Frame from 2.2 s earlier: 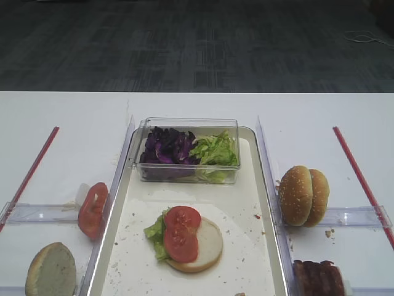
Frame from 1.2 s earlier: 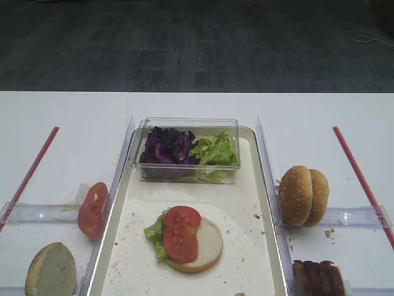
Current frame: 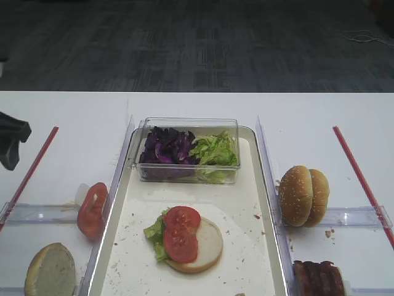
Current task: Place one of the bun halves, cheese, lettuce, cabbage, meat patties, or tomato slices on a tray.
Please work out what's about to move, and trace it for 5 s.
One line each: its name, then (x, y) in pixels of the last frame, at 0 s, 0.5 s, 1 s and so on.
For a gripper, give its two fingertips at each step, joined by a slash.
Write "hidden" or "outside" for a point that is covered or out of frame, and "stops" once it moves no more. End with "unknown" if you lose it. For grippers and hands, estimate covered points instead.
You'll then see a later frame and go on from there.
purple cabbage piece: (169, 138) (169, 138) (169, 138) (169, 138) (169, 138) (168, 139) (167, 144) (165, 149) (164, 151) (162, 113) (135, 137)
robot's left gripper: outside/(5, 163) (3, 125)/(40, 131) (20, 116)/(55, 122) (102, 115)/(132, 125) (147, 109)/(175, 121) (153, 129)/(174, 138) (158, 143)/(175, 150) (163, 146)/(174, 150) (168, 150)/(170, 151) (167, 110)/(169, 111) (134, 142)/(137, 143)

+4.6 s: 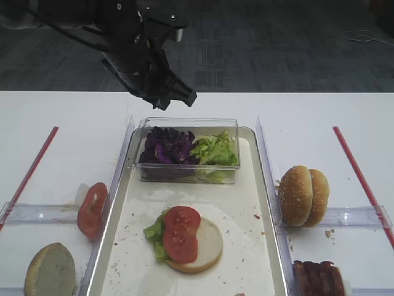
purple cabbage piece: (162, 103) (129, 146) (145, 154) (172, 203) (173, 223) (181, 226) (182, 226) (184, 228) stops
robot's left gripper: (165, 105)/(167, 106) (129, 149)/(131, 150) (143, 155)/(145, 156) (176, 206)/(178, 208) (174, 226)/(176, 228) (183, 228)/(185, 230) (184, 228)/(186, 230) (181, 222)/(193, 233) (176, 217)/(195, 234) (174, 212)/(193, 229) (177, 138)/(198, 153)

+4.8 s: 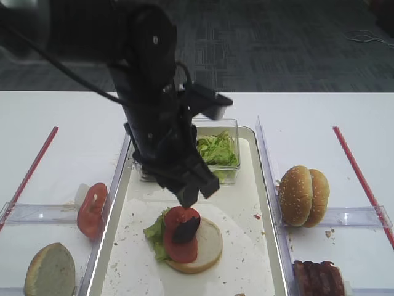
robot's left gripper: (172, 188)/(190, 204) (176, 124)/(198, 139) (85, 94)/(108, 102) outside/(3, 89) outside outside outside outside stops

